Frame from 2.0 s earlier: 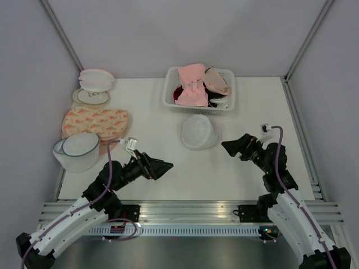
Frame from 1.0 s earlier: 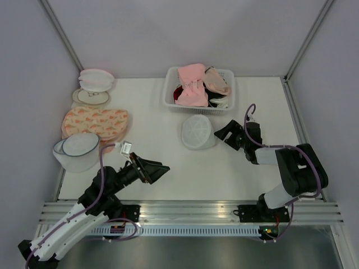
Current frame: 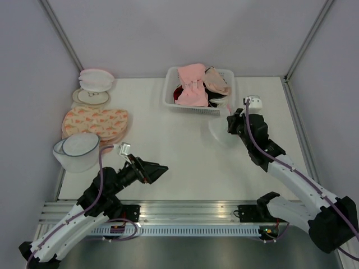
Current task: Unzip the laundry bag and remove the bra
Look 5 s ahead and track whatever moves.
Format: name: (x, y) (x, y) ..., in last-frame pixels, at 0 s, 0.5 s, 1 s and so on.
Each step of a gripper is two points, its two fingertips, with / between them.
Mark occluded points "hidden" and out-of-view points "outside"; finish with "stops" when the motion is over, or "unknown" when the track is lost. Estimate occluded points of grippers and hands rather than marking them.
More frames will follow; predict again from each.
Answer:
white mesh laundry bag with pink zipper: (224, 127) (212, 149) (201, 164) (199, 166) (199, 166) (199, 166) (199, 166) (197, 168) (193, 169) (195, 170) (197, 169)
robot's left gripper: (159, 164)/(167, 166) (157, 162)/(165, 163) (159, 166)/(167, 164) (169, 168)/(177, 163) (170, 154)/(178, 150) (182, 149)/(182, 149) (185, 150)/(185, 150) (186, 160)/(186, 160) (188, 176)/(188, 176) (175, 175)/(181, 175) (181, 186)/(191, 184)
robot's right gripper: (229, 117)/(229, 117) (198, 156)/(198, 156) (194, 173)/(207, 164) (210, 161)/(227, 158) (214, 161)/(221, 160) (215, 165)/(215, 165) (215, 183)/(215, 183) (220, 171)/(220, 171) (212, 151)/(212, 151) (214, 132)/(218, 133) (219, 139)/(230, 140)

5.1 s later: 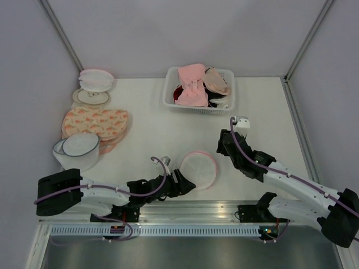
white mesh laundry bag with pink zipper: (197, 169) (197, 169) (197, 169) (196, 169) (195, 168) (189, 159) (185, 155) (185, 154) (186, 156) (187, 156) (194, 153)
robot's left gripper: (185, 187)/(195, 185) (193, 190)/(203, 187) (196, 195)/(206, 190) (190, 190)/(200, 182) (191, 180)/(191, 180) (187, 167)/(187, 167) (184, 166)/(184, 166) (183, 164)/(183, 164) (183, 166)/(183, 166) (179, 165)/(179, 165) (185, 156)/(185, 156)
robot's right gripper: (220, 141)/(231, 141) (223, 148)/(234, 148) (225, 150)/(237, 151) (226, 154)/(237, 154) (223, 157)/(232, 157) (211, 171)/(220, 169) (197, 177)/(204, 174) (194, 172)/(201, 169) (199, 171)/(199, 171) (206, 168)/(206, 168) (210, 170)/(210, 170)

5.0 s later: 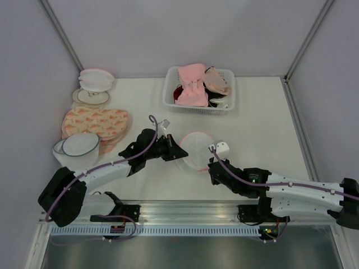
white mesh laundry bag with pink zipper: (195, 152) (190, 154) (187, 159) (186, 161) (187, 160) (194, 156) (206, 147) (202, 155) (200, 156) (196, 156) (195, 150)
robot's left gripper: (187, 154)/(187, 154) (173, 160)/(183, 156) (172, 175)/(180, 167) (181, 170)/(181, 170) (180, 164)/(180, 164) (185, 157)/(185, 157) (187, 136)/(197, 133) (178, 162)/(188, 156) (187, 159)/(187, 159) (183, 158)/(183, 158) (185, 157)/(185, 157)
robot's right gripper: (209, 170)/(209, 170) (201, 170)/(201, 170) (184, 179)/(184, 179) (184, 181)/(184, 181) (196, 175)/(196, 175) (213, 163)/(213, 163) (204, 167)/(204, 167) (189, 171)/(189, 171) (187, 171)/(187, 171) (198, 178)/(198, 178) (217, 154)/(217, 154)

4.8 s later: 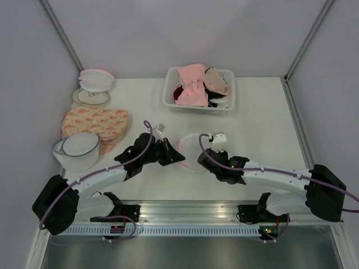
white mesh laundry bag with pink zipper: (195, 153) (196, 142) (199, 145) (197, 151) (195, 155) (193, 156) (197, 151) (199, 149) (200, 154) (201, 158) (202, 159)
robot's left gripper: (184, 158)/(184, 158) (188, 139)/(188, 138) (170, 149)/(181, 143) (180, 160)/(189, 155) (187, 158)/(187, 158) (184, 157)/(184, 157) (190, 147)/(190, 146) (175, 148)/(185, 144) (180, 159)/(188, 154) (192, 159)/(193, 159) (186, 159)/(195, 154)
robot's right gripper: (216, 160)/(216, 160) (216, 154)/(216, 154) (199, 165)/(199, 165) (185, 175)/(185, 175) (185, 175)/(185, 175) (209, 171)/(209, 171) (220, 155)/(220, 155) (203, 164)/(203, 164) (190, 174)/(190, 174) (192, 173)/(192, 173) (210, 169)/(210, 169)

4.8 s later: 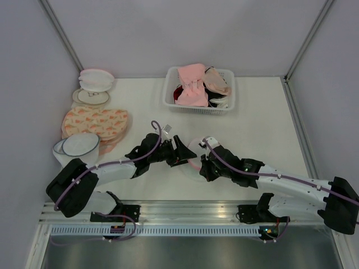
white mesh laundry bag with pink zipper: (201, 159) (203, 160) (204, 160) (203, 160) (204, 160) (207, 158) (212, 157) (218, 158) (220, 156) (224, 156) (229, 156)
robot's left gripper: (188, 160)/(196, 156) (183, 162)/(191, 157) (182, 168)/(187, 166) (182, 169)/(187, 167) (188, 169)/(194, 166) (195, 163)/(195, 163) (196, 163)/(196, 163) (194, 166)/(194, 166) (194, 164)/(194, 164) (197, 161)/(197, 161) (197, 154)/(197, 154)
robot's right gripper: (200, 172)/(200, 172) (225, 165)/(225, 165) (223, 165)/(229, 164) (207, 157)/(223, 154) (200, 156)/(215, 152) (195, 157)/(209, 153) (197, 153)/(211, 149) (222, 145)/(225, 145) (235, 145)/(235, 145) (260, 142)/(260, 142) (268, 137)/(283, 146)

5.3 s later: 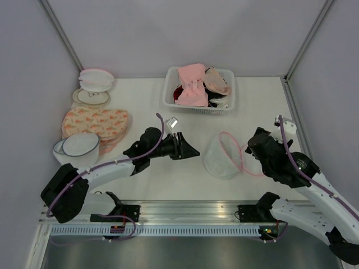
white mesh laundry bag with pink zipper: (231, 156) (232, 156) (232, 156) (232, 156) (232, 156) (231, 157) (225, 166) (224, 167) (218, 170) stops
pale whitish bra: (223, 156) (223, 156) (223, 156) (223, 156) (223, 156) (222, 158) (216, 168) (214, 170) (207, 173) (209, 172) (211, 171)
robot's left gripper: (194, 154)/(199, 153) (199, 156)/(206, 157) (213, 145)/(221, 146) (211, 152)/(219, 153) (215, 144)/(225, 145) (219, 145)/(219, 145) (201, 169)/(201, 169) (204, 167)/(204, 167) (204, 167)/(204, 167) (201, 170)/(201, 170) (201, 170)/(201, 170)
robot's right gripper: (252, 142)/(270, 149) (228, 151)/(244, 153) (233, 151)/(249, 155) (236, 151)/(252, 156) (235, 152)/(251, 156) (235, 152)/(251, 156) (220, 156)/(234, 157) (213, 169)/(224, 169) (212, 171)/(212, 171) (215, 166)/(215, 166) (214, 166)/(214, 166)

